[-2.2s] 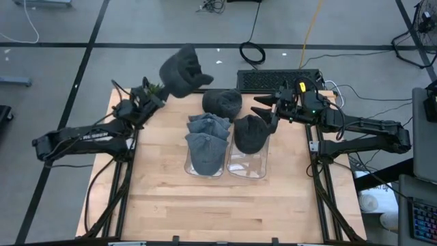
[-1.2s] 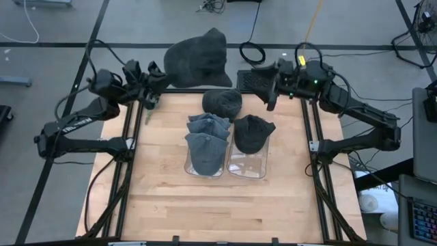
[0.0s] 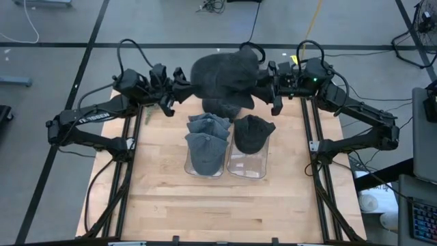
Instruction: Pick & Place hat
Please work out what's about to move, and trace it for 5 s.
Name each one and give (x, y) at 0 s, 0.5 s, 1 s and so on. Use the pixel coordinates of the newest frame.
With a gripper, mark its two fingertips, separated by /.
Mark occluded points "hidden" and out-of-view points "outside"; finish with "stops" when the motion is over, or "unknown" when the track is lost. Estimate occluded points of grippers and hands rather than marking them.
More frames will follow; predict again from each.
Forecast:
black baseball cap: (225, 77) (229, 87) (266, 119) (251, 125) (252, 120) (252, 133) (250, 137) (250, 140) stops
robot's left gripper: (201, 85)/(201, 86) (202, 87)/(202, 89) (188, 80)/(188, 86) (183, 83)/(182, 88) (183, 83)/(181, 88) (183, 83)/(181, 88) (183, 83)/(181, 88) (183, 88)/(181, 92) (183, 89)/(180, 94) (183, 90)/(180, 94) (183, 93)/(179, 97)
robot's right gripper: (246, 89)/(245, 82) (247, 91)/(247, 91) (255, 101)/(255, 101) (258, 117)/(258, 117) (258, 125)/(258, 125) (262, 136)/(262, 136) (259, 137)/(259, 137) (262, 138)/(262, 138) (259, 140)/(259, 139) (257, 141)/(257, 141) (253, 140)/(253, 137)

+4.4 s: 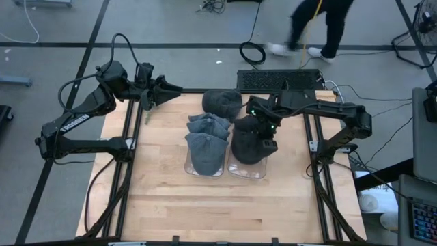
robot's left gripper: (183, 89)/(180, 94) (183, 91)/(180, 96) (183, 92)/(180, 97) (182, 79)/(182, 85) (186, 75)/(188, 79) (186, 66)/(191, 63) (193, 64)/(198, 60) (195, 81)/(202, 78) (199, 95)/(206, 91) (201, 101)/(209, 99) (208, 100)/(213, 98)
robot's right gripper: (259, 142)/(259, 142) (254, 134)/(254, 132) (253, 128)/(253, 120) (248, 95)/(254, 84) (246, 95)/(255, 79) (246, 95)/(255, 79) (245, 98)/(253, 83) (245, 98)/(253, 83) (245, 98)/(253, 82) (244, 95)/(251, 78) (244, 95)/(252, 78)

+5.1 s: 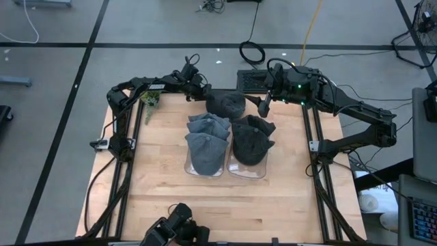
black baseball cap: (226, 105) (224, 94) (222, 84) (215, 69) (207, 60) (204, 69) (224, 82) (227, 86) (230, 92) (256, 118) (253, 129)
robot's left gripper: (209, 99)/(212, 99) (212, 99)/(212, 99) (208, 79)/(208, 79) (196, 65)/(196, 65) (182, 63)/(182, 63) (175, 76)/(175, 77) (193, 88)/(193, 88) (195, 92)/(195, 92) (196, 95)/(196, 98) (180, 97)/(175, 105) (158, 102)/(145, 112)
robot's right gripper: (244, 95)/(252, 77) (245, 92)/(253, 76) (244, 90)/(253, 75) (243, 91)/(253, 74) (242, 84)/(252, 66) (241, 87)/(246, 69) (240, 93)/(242, 76) (239, 97)/(239, 91) (242, 94)/(242, 93) (256, 106)/(256, 106) (254, 123)/(254, 123)

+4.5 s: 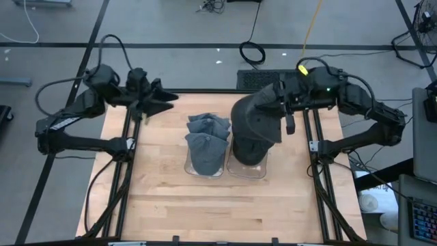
black baseball cap: (256, 118) (253, 129) (250, 140) (250, 148) (251, 153) (250, 156) (249, 152) stops
robot's left gripper: (180, 97)/(175, 105) (158, 102)/(145, 112) (158, 107)/(146, 115) (156, 109)/(143, 117) (155, 112)/(142, 119) (155, 112)/(142, 119) (146, 102)/(139, 116) (129, 106)/(118, 121) (129, 107)/(119, 120) (127, 110)/(118, 125) (121, 122)/(113, 138)
robot's right gripper: (256, 106)/(256, 106) (254, 123)/(254, 123) (251, 140)/(251, 140) (246, 150)/(246, 150) (252, 159)/(252, 159) (245, 162)/(245, 162) (245, 139)/(245, 139) (244, 143)/(244, 143) (247, 146)/(247, 143) (247, 146)/(247, 137) (265, 142)/(266, 132)

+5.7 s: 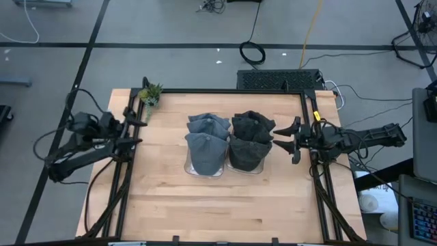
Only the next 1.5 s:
robot's left gripper: (148, 125)/(143, 140) (161, 129)/(155, 142) (167, 123)/(165, 136) (169, 120)/(171, 130)

